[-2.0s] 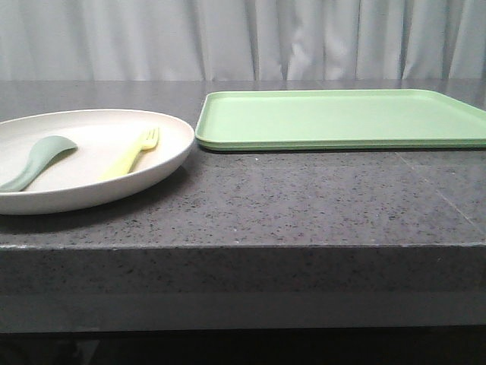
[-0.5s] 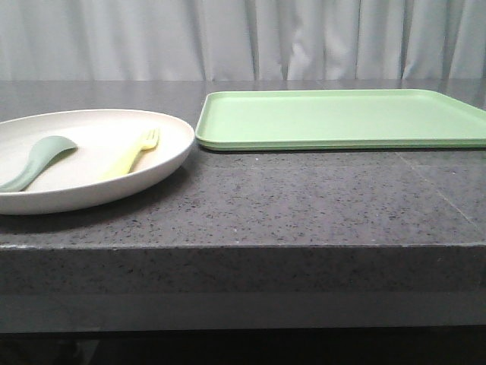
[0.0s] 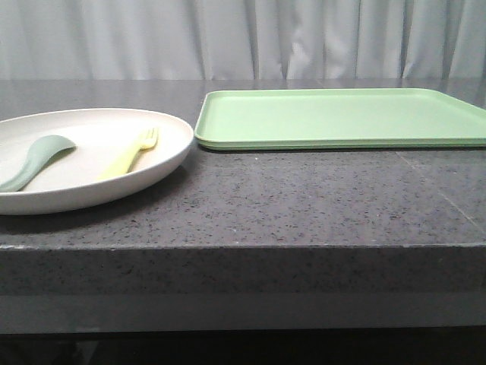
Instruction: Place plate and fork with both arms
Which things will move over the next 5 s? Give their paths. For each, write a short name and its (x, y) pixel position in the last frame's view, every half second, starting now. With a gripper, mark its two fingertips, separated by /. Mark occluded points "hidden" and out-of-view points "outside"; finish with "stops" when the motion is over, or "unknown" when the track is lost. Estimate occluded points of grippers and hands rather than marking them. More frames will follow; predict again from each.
cream round plate: (72, 160) (72, 160) (72, 160) (72, 160) (72, 160) (73, 160) (75, 160) (70, 150) (75, 95) (156, 75) (287, 78)
yellow plastic fork: (129, 156) (129, 156) (129, 156) (129, 156) (129, 156) (130, 156) (132, 157) (127, 148) (131, 102) (206, 84) (329, 84)
grey-green spoon: (38, 162) (38, 162) (38, 162) (38, 162) (38, 162) (38, 162) (41, 162) (36, 150) (40, 96) (122, 76) (257, 79)
robot's left gripper: outside outside outside outside outside outside outside outside outside (23, 8)/(25, 6) (204, 31)/(206, 30)

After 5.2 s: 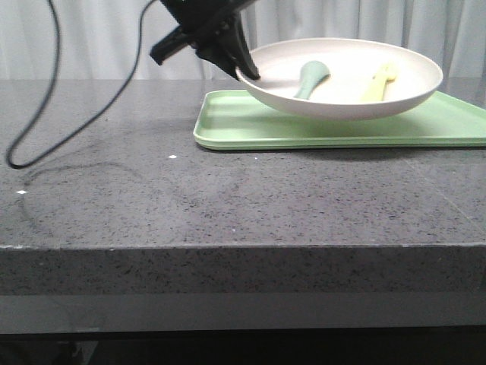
cream round plate: (339, 79) (345, 87) (349, 108) stops
yellow plastic fork: (379, 84) (380, 90) (385, 109) stops
grey-green spoon: (311, 81) (318, 89) (324, 108) stops
robot's left gripper: (238, 45)/(240, 44) (251, 51)/(257, 47) (236, 48)/(260, 32) outside outside outside outside outside outside outside outside
robot's right gripper: outside outside outside outside outside outside outside outside outside (353, 58)/(405, 69) (352, 93)/(399, 103)

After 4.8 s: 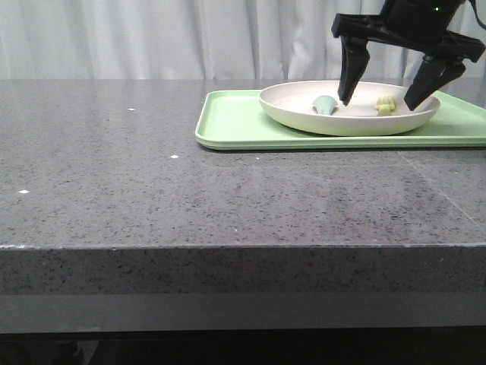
yellow plastic fork: (385, 109) (385, 109) (383, 108) (390, 71) (437, 51) (455, 83) (462, 120) stops
robot's right gripper: (346, 88)/(395, 98) (351, 98)/(397, 108) (367, 104)/(380, 106) (372, 83)/(379, 85) (426, 41)/(434, 40) (457, 110)/(464, 110) (433, 105)/(468, 104) outside outside outside outside

